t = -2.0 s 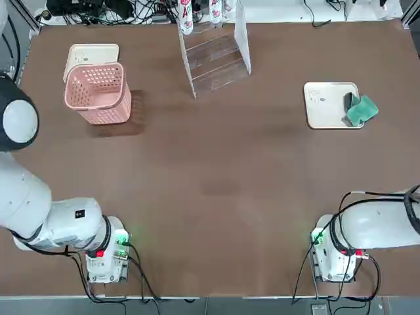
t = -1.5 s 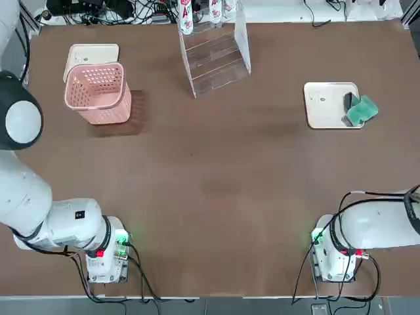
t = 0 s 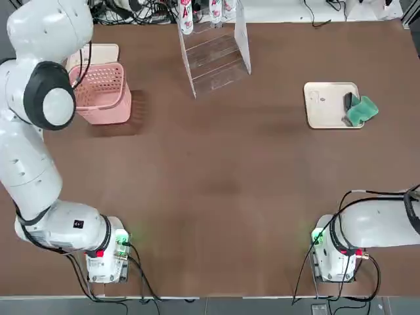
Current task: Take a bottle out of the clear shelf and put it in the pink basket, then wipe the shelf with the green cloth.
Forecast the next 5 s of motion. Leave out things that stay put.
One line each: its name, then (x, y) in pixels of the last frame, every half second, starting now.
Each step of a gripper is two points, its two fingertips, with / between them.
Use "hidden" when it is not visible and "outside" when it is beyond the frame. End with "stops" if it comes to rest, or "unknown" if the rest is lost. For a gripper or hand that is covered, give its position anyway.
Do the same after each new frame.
white bottle with pink cap: (186, 12) (186, 12) (186, 12) (186, 12) (186, 12) (186, 12) (186, 12) (184, 9) (179, 5) (168, 3) (137, 10)
right gripper: (360, 3)/(387, 5) (363, 3)/(390, 7) (363, 5)/(389, 8) (372, 12)/(395, 15) (382, 35)/(397, 39) (381, 59)/(391, 64) (379, 78)/(387, 85) (381, 85)/(388, 96) (377, 93)/(385, 103) (374, 99)/(381, 109) (371, 101)/(378, 112)

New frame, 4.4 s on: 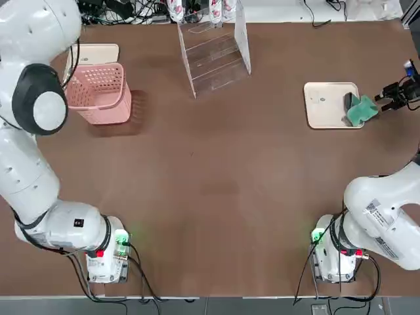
white bottle with pink cap: (175, 2) (144, 9) (116, 18) (99, 34) (90, 52) (88, 65) (87, 76) (91, 84) (94, 88) (95, 90) (96, 92)
green cloth: (360, 110) (360, 110) (360, 110) (359, 110) (357, 109) (354, 108) (347, 102) (327, 70) (277, 49) (254, 41) (240, 35)
left gripper: outside outside (93, 3)/(101, 0) (85, 14)/(94, 12) (75, 33)/(84, 30) (71, 47)/(81, 44) (71, 59)/(80, 57) (76, 69)/(85, 66) (78, 74)/(87, 72) (80, 77)/(88, 75) (80, 79)/(89, 77)
right gripper: (375, 98)/(382, 109) (372, 101)/(379, 111) (370, 102)/(377, 112) (367, 102)/(372, 109) (365, 103)/(367, 106) (362, 104)/(364, 107) (354, 90)/(357, 93) (332, 55)/(334, 57) (280, 29)/(282, 31) (256, 24)/(258, 26) (240, 23)/(243, 25)

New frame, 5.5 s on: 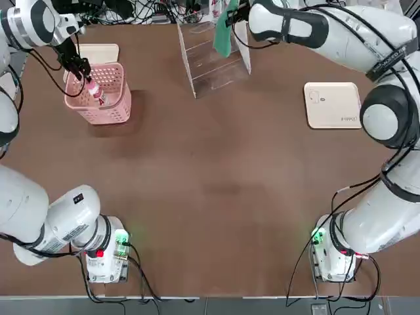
green cloth: (225, 29) (222, 33) (226, 23) (226, 20) (222, 24) (221, 26) (216, 28) (211, 30) (209, 31) (213, 28) (220, 28)
left gripper: (81, 81)/(91, 80) (71, 66)/(89, 69) outside outside outside outside outside outside outside outside outside
right gripper: (225, 22)/(227, 24) (222, 26)/(223, 30) (226, 15)/(227, 18) (225, 12)/(226, 16) (220, 21)/(222, 24) (218, 24)/(219, 28) (213, 25)/(215, 29) (209, 27)/(210, 31) (207, 26)/(208, 30) (214, 22)/(215, 26) (222, 21)/(223, 25)

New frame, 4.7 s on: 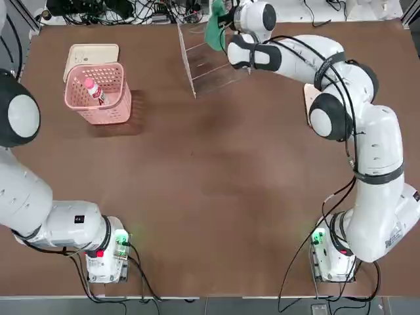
green cloth: (216, 27) (222, 28) (224, 28) (219, 30) (212, 32) (211, 32) (221, 31) (219, 33) (203, 35) (204, 33) (224, 26)
right gripper: (217, 20)/(219, 24) (224, 22)/(226, 26) (224, 24)/(226, 28) (218, 27)/(219, 30) (211, 29)/(212, 32) (211, 28)/(213, 31) (223, 24)/(224, 28) (218, 28)/(219, 31) (203, 30)/(204, 33) (205, 28)/(206, 31) (224, 16)/(226, 20)

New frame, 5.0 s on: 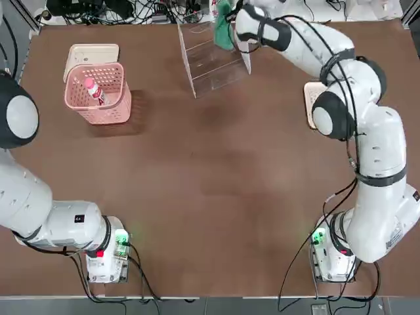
green cloth: (224, 26) (228, 37) (231, 50) (228, 60) (222, 71) (219, 73) (218, 70) (211, 72) (201, 73) (212, 67) (219, 63)
right gripper: (224, 16)/(226, 20) (229, 29)/(230, 33) (233, 44)/(234, 47) (229, 57)/(231, 60) (222, 68)/(224, 71) (219, 69)/(221, 73) (218, 66)/(220, 69) (211, 66)/(213, 70) (199, 66)/(201, 70) (212, 60)/(214, 63) (221, 56)/(223, 59)

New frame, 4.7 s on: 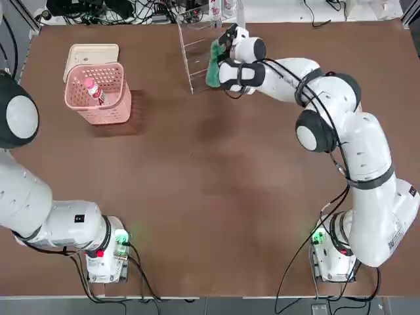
green cloth: (216, 64) (221, 63) (216, 65) (210, 66) (216, 61) (229, 52) (240, 51) (264, 55) (298, 59) (331, 71) (347, 88)
right gripper: (217, 57)/(219, 60) (223, 55)/(225, 58) (216, 61)/(218, 64) (208, 63)/(210, 66) (216, 55)/(218, 58) (230, 45)/(232, 48) (242, 42)/(244, 46) (267, 43)/(268, 46) (302, 45)/(304, 49) (337, 59)/(338, 62) (353, 79)/(354, 82)

